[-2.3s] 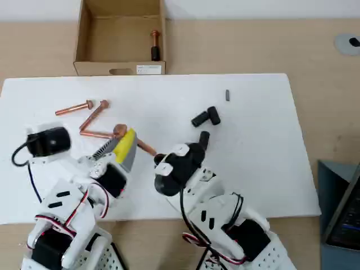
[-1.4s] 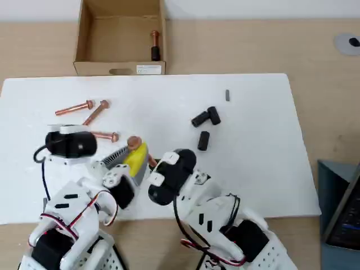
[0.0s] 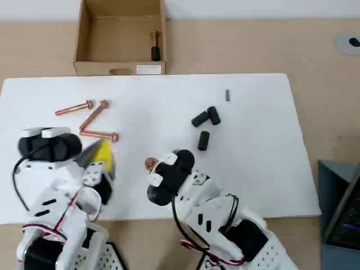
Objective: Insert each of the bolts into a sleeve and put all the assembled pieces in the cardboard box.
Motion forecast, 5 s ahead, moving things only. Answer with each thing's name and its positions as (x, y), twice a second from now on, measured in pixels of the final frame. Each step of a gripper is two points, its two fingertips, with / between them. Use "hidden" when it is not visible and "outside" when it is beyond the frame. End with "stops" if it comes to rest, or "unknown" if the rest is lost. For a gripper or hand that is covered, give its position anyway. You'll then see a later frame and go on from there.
copper bolt: (162, 171) (185, 156) hidden hidden hidden hidden hidden hidden hidden hidden (148, 48)
left gripper: (100, 140)/(106, 140) (80, 155)/(86, 154) (80, 166)/(86, 166) stops
right gripper: (160, 175)/(170, 166) (181, 163)/(192, 155) (173, 123)/(184, 116) (148, 69)/(159, 62) (132, 48)/(142, 42) (142, 58)/(151, 53) (140, 61)/(154, 51) (138, 56)/(151, 45) (141, 59)/(155, 48) (157, 70)/(171, 61) (172, 81)/(188, 73)

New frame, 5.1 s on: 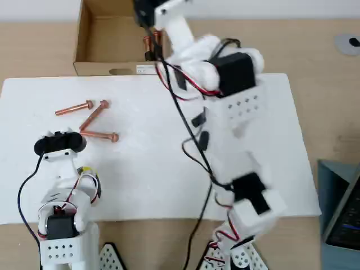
black sleeve: (204, 141) (204, 141) (204, 141) hidden hidden (203, 140) (202, 140) (199, 119) hidden (240, 147) (243, 152)
left gripper: (81, 168)/(87, 168) (81, 168)/(87, 168) (81, 168)/(87, 168) (81, 168)/(87, 168) (81, 168)/(87, 168) (81, 168)/(87, 168) (81, 168)/(87, 168) (81, 168)/(87, 168) (80, 164)/(85, 164) (73, 154)/(80, 154) (71, 140)/(78, 141)
right gripper: (175, 83)/(191, 75) (197, 119)/(214, 115) (194, 137)/(211, 136) (195, 141)/(212, 142) (196, 140)/(213, 142) (196, 139)/(211, 140) (197, 138)/(208, 140) (193, 117)/(205, 118) (210, 115)/(223, 116) (226, 139)/(241, 139) (235, 153)/(250, 153)

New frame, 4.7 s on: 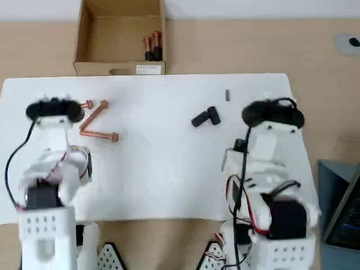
black sleeve: (240, 147) (245, 155) (246, 155) (246, 155) (246, 155) (246, 155) (246, 155) (246, 155) (246, 154) (247, 154) hidden
left gripper: (71, 151)/(78, 151) (71, 133)/(79, 134) (75, 129)/(85, 137) (83, 128)/(91, 140) (89, 127)/(96, 140) (96, 128)/(101, 139) (103, 129)/(106, 139) (108, 132)/(111, 140) (110, 124)/(114, 132) (107, 122)/(112, 128) (106, 135)/(114, 139)
right gripper: (232, 148)/(247, 148) (237, 155)/(252, 155) (238, 155)/(253, 155) (238, 155)/(253, 155) (238, 155)/(253, 155) (238, 155)/(253, 155) (238, 155)/(253, 155) (238, 155)/(253, 155) (238, 154)/(253, 154) (237, 152)/(252, 152) (232, 148)/(247, 146)

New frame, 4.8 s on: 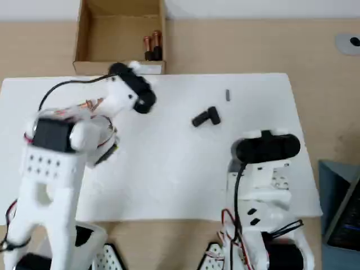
copper bolt: hidden (109, 138) (109, 141) (113, 142) (127, 142) (132, 142) (134, 142) (136, 146) (151, 157) (157, 161) (161, 164)
black sleeve: hidden hidden hidden (175, 146) (163, 155) (160, 157) (160, 156) (156, 160) (160, 159) hidden hidden
left gripper: (106, 138)/(112, 143) (106, 130)/(115, 133) (101, 132)/(112, 130) (102, 134)/(112, 130) (112, 134)/(124, 130) (116, 134)/(128, 129) (118, 134)/(130, 129) (121, 137)/(133, 132) (138, 148)/(150, 145) (144, 150)/(159, 149) (125, 140)/(141, 142)
right gripper: (235, 151)/(250, 149) (228, 145)/(242, 142) (199, 148)/(213, 142) (169, 152)/(181, 143) (158, 161)/(169, 150) (155, 163)/(166, 152) (155, 163)/(166, 152) (152, 166)/(163, 156) (156, 166)/(166, 156) (157, 167)/(168, 157) (158, 168)/(169, 158)

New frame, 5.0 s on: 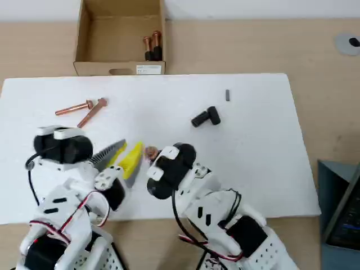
copper bolt: (161, 164) (200, 143) hidden (183, 54) hidden hidden hidden (130, 56) stops
black sleeve: hidden hidden hidden (177, 48) (163, 30) hidden hidden hidden hidden (136, 60) (136, 60)
left gripper: (125, 140)/(141, 142) (78, 137)/(85, 136) (80, 155)/(87, 154) (84, 162)/(91, 162) stops
right gripper: (158, 168)/(169, 158) (194, 148)/(206, 141) (193, 100)/(206, 94) (171, 52)/(183, 47) (150, 42)/(160, 36) (136, 56)/(145, 48) (133, 63)/(142, 54) (133, 59)/(145, 48) (143, 59)/(156, 48) (161, 63)/(175, 55) (185, 79)/(200, 73)

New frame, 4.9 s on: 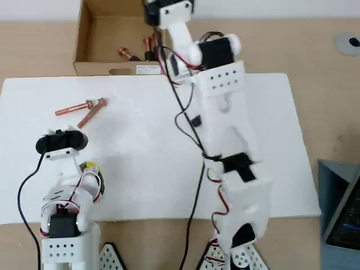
black sleeve: hidden (214, 115) (214, 115) (214, 115) (215, 115) (215, 115) (218, 96) hidden hidden hidden hidden
left gripper: (84, 163)/(91, 163) (84, 163)/(91, 163) (84, 163)/(91, 163) (84, 163)/(91, 163) (84, 163)/(91, 163) (84, 163)/(91, 163) (84, 161)/(91, 160) (78, 149)/(90, 148) (70, 130)/(84, 130) (77, 113)/(91, 116) (83, 108)/(95, 113)
right gripper: (179, 75)/(194, 69) (208, 95)/(224, 89) (210, 113)/(226, 106) (208, 115)/(223, 109) (209, 116)/(220, 111) (209, 116)/(220, 111) (216, 100)/(228, 95) (236, 114)/(249, 109) (249, 145)/(263, 141) (259, 159)/(272, 156) (260, 158)/(274, 156)

